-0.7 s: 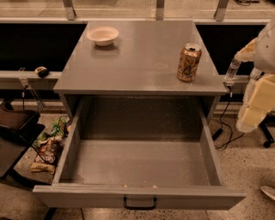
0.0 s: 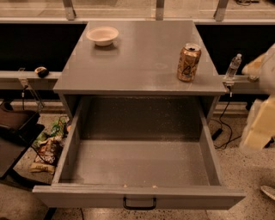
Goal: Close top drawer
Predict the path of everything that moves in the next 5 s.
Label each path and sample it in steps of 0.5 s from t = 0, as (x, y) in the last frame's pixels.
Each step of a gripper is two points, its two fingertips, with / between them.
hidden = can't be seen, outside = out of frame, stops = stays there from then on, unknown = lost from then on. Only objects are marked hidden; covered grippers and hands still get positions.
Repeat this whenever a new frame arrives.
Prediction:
gray top drawer: (140, 155) (140, 155) (140, 155) (140, 155) (140, 155) (140, 155) (140, 155) (140, 154) (140, 152) (140, 148) (140, 140)
robot gripper: (242, 71)/(246, 74) (246, 110)/(249, 117) (245, 159)/(247, 167) (239, 169)/(240, 177) (228, 183)/(228, 190) (214, 199)/(213, 205) (200, 214)/(198, 218) (200, 209)/(197, 215) (198, 205)/(195, 211) (197, 198)/(194, 204) (194, 183)/(192, 189)

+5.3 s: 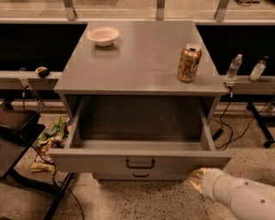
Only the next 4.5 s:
gray top drawer: (140, 134) (140, 127) (140, 119) (140, 115) (140, 114) stops
robot gripper: (191, 173)/(189, 178) (188, 159)/(186, 164) (187, 144)/(185, 150) (188, 137)/(185, 141) (188, 136)/(186, 141) (189, 134)/(183, 149) (189, 133)/(182, 151) (189, 132)/(183, 149) (192, 139)/(190, 145) (208, 151)/(206, 157)

